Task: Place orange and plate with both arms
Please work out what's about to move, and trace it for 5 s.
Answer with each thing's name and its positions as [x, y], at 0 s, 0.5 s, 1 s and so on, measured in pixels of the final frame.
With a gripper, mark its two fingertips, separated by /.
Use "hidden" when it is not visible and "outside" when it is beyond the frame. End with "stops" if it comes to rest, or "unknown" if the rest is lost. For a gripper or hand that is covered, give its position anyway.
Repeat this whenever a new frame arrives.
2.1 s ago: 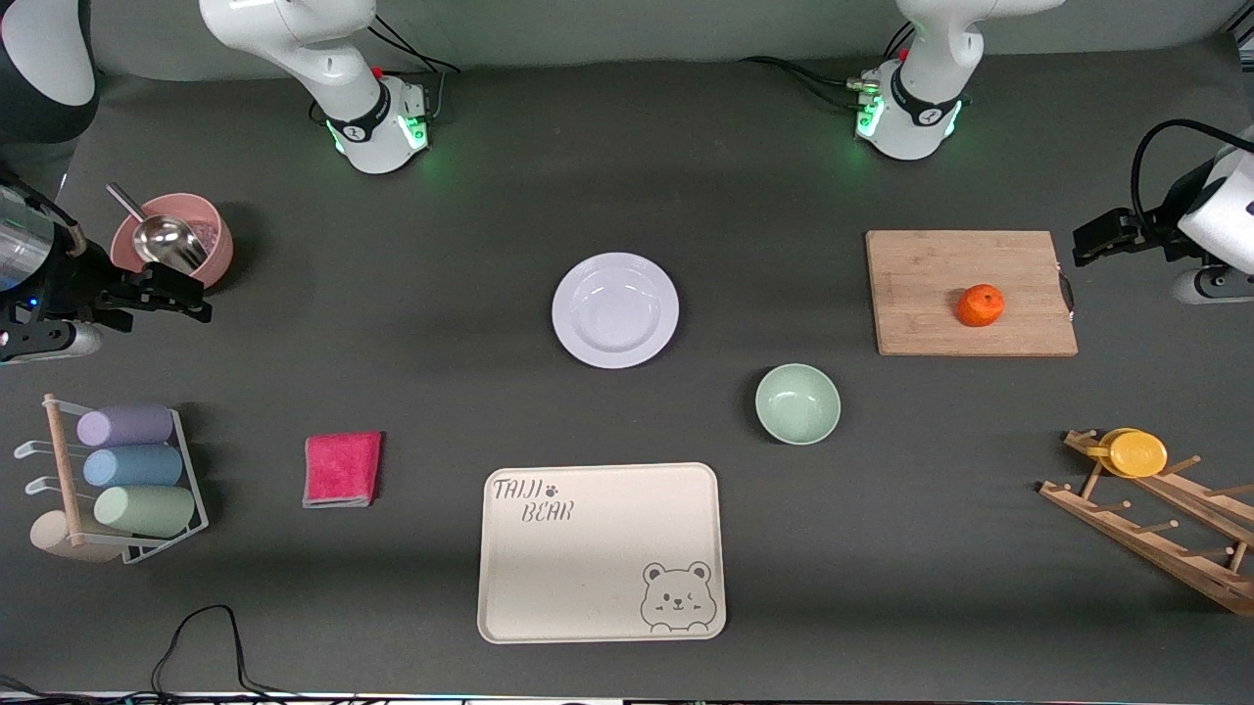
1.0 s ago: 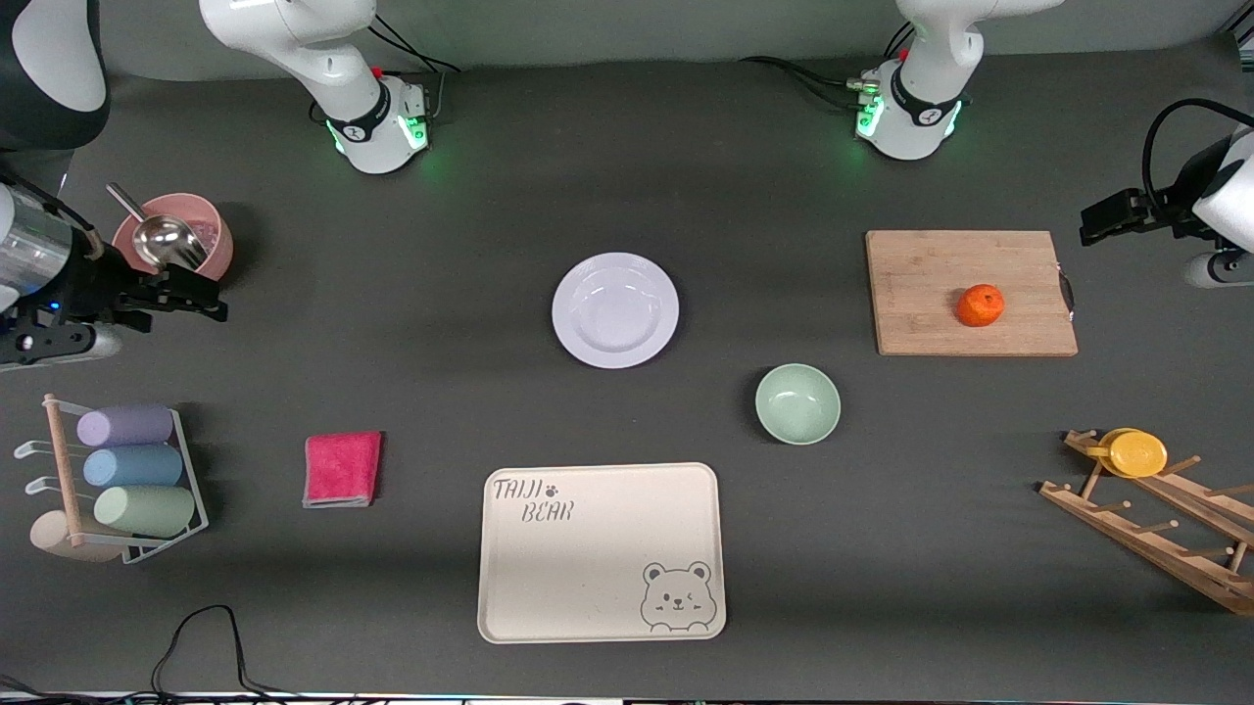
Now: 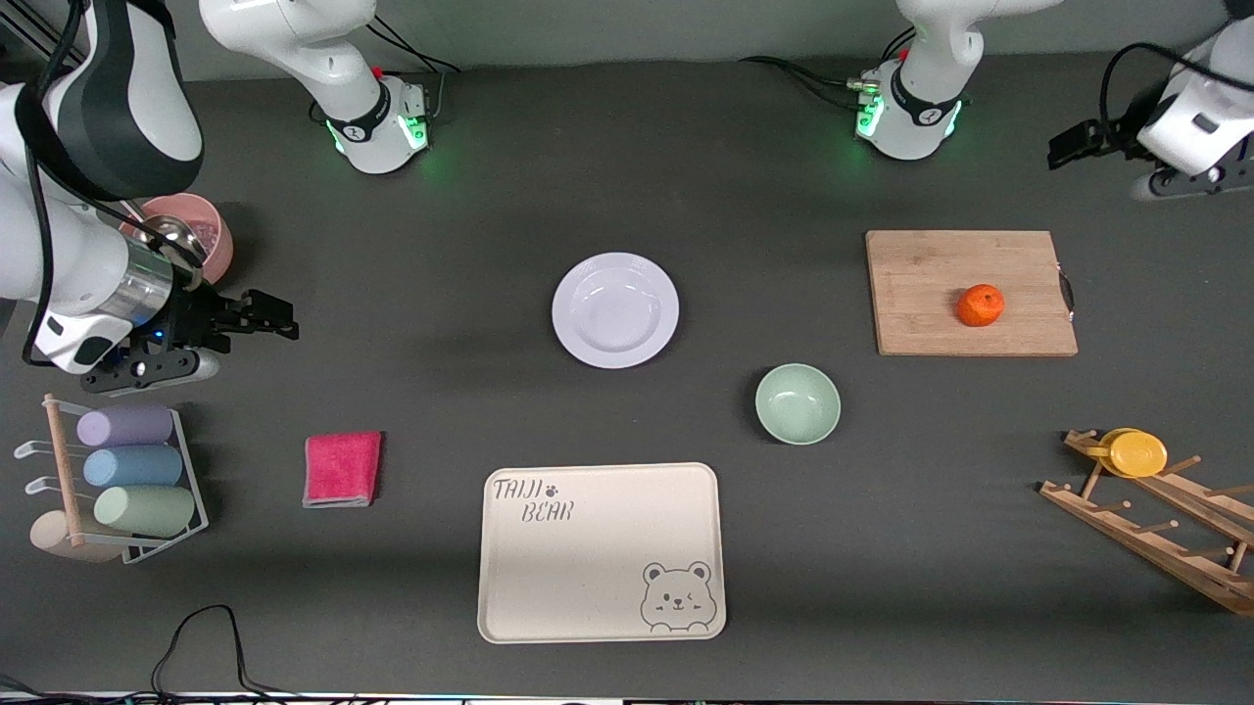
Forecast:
orange: [980, 305] [980, 305] [980, 305] [980, 305] [979, 306] [978, 307] [1020, 297] [1086, 281] [1088, 267] [845, 292] hidden
robot's left gripper: [1055, 161]/[1126, 151] [998, 239]/[1057, 232] [968, 282]/[1022, 277] [954, 295]/[1005, 290] [951, 303]/[999, 299] [960, 304]/[995, 303] [976, 305]/[1013, 304] [1057, 289]/[1105, 288] [1054, 259]/[1109, 258] [822, 288]/[869, 278] [660, 317]/[699, 307]
robot's right gripper: [231, 345]/[294, 332] [204, 362]/[266, 355] [248, 356]/[314, 353] [260, 350]/[324, 347] [282, 337]/[345, 332] [329, 334]/[384, 329] [356, 342]/[400, 338] [369, 342]/[409, 339] [391, 339]/[422, 333] [414, 339]/[438, 332] [446, 332]/[466, 323]

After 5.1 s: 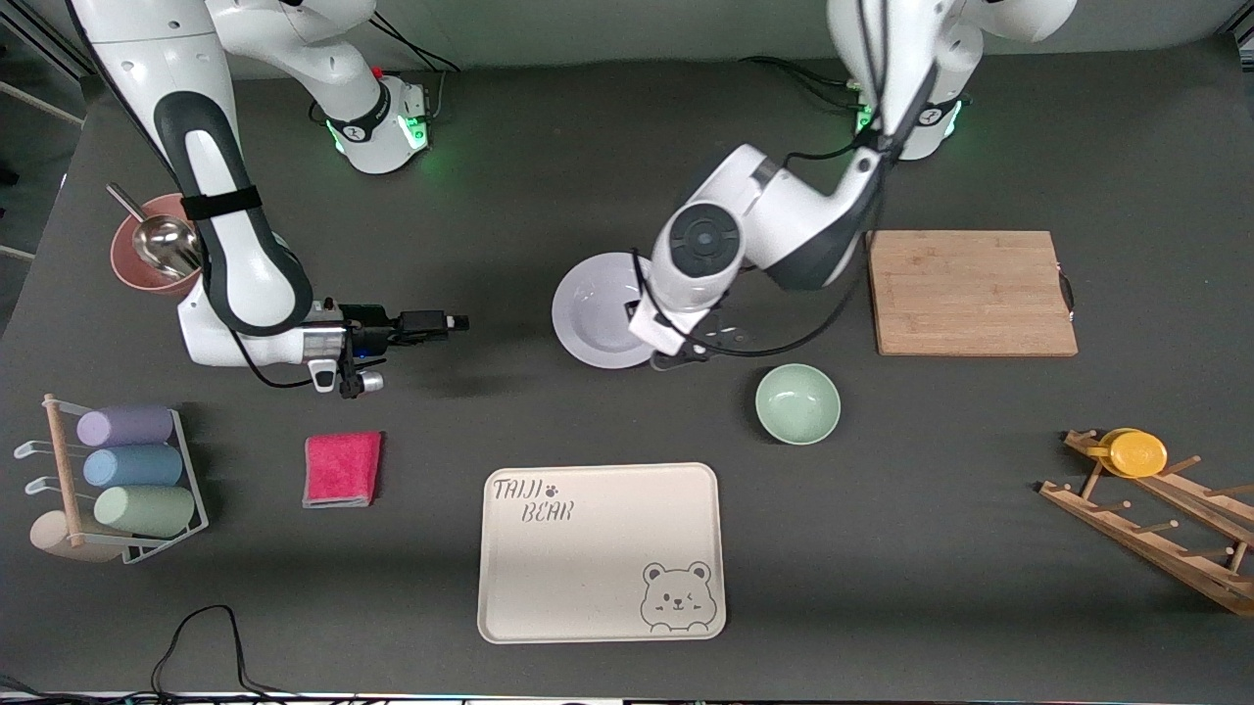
orange: hidden hidden hidden hidden [621, 319] [621, 319] [624, 326] [628, 335] [632, 396] [636, 465] [632, 537]
pale lavender plate: [615, 309] [615, 309] [615, 309] [615, 309] [615, 309] [615, 309] [617, 314] [619, 322] [623, 379] [627, 445] [623, 518]
robot's left gripper: [650, 318]/[688, 308] [605, 321]/[639, 311] [593, 311]/[626, 303] [590, 320]/[639, 307] [703, 336]/[762, 319] [907, 351]/[977, 342] [1019, 297]/[1098, 282] [1030, 256]/[1108, 241] [1083, 252]/[1162, 238] [1085, 253]/[1168, 241] [1075, 252]/[1156, 242]
robot's right gripper: [449, 332]/[468, 323] [466, 338]/[482, 326] [488, 342]/[501, 330] [518, 339]/[534, 328] [546, 329]/[562, 317] [563, 323]/[576, 312] [571, 320]/[573, 318] [574, 328]/[575, 328] [574, 367]/[575, 366] [566, 448]/[567, 447] [563, 528]/[564, 528]

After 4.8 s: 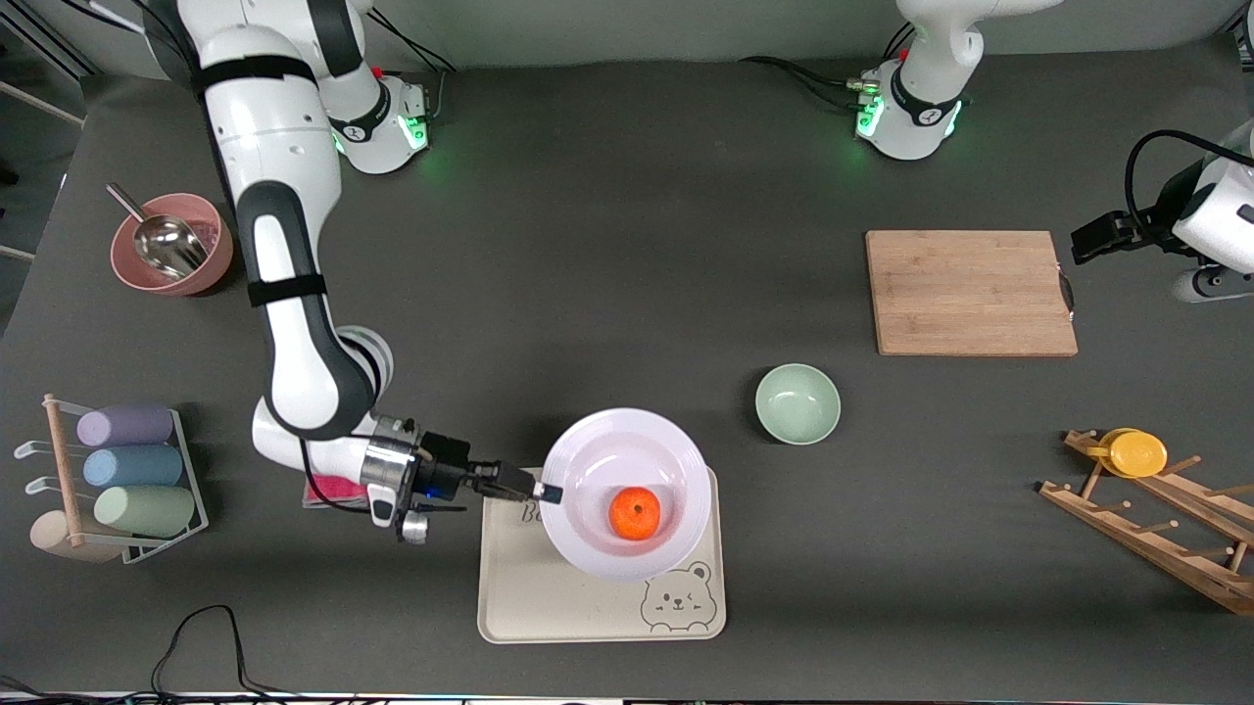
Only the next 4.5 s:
orange: [635, 513] [629, 559] [625, 561] [627, 552] stops
pale lavender plate: [625, 493] [620, 541] [615, 548] stops
robot's left gripper: [1079, 256]/[1161, 245] [1070, 249]/[1151, 239] [1057, 247]/[1137, 237] [1048, 246]/[1126, 238] [1046, 249]/[1123, 241] [1041, 255]/[1117, 248] [1043, 260]/[1121, 253] [1059, 252]/[1138, 243] stops
robot's right gripper: [562, 496]/[563, 496] [563, 544]/[564, 544] [560, 551]/[561, 550] [555, 552]/[557, 551] [529, 552]/[553, 537] [467, 555]/[508, 521] [377, 478]/[429, 452] [298, 368]/[363, 354] [212, 286]/[283, 276] [194, 272]/[268, 265]

